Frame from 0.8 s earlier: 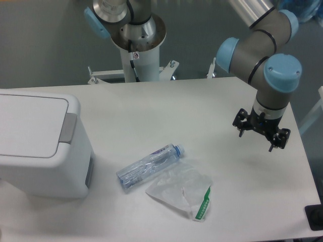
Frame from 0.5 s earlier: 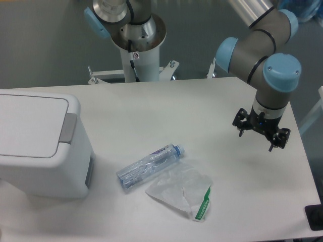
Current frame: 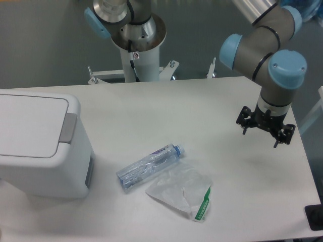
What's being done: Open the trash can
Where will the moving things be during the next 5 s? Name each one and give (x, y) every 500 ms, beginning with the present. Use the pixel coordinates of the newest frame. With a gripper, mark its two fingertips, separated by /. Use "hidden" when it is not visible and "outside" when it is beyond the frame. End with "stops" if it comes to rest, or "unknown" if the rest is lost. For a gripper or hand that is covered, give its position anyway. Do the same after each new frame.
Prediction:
gripper: (276, 149)/(247, 138) (265, 153)/(234, 143) (234, 173)/(202, 165) (204, 178)/(170, 171) (176, 170)/(141, 162) (152, 162)/(115, 153) (118, 152)/(79, 144) (112, 148)/(74, 140) (105, 147)/(67, 139) stops

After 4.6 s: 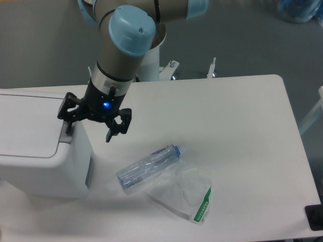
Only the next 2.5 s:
gripper: (104, 147)/(67, 139) (104, 148)/(67, 140) (104, 148)/(67, 140) (106, 148)/(69, 140) (138, 145)/(101, 139) (183, 152)/(147, 151)

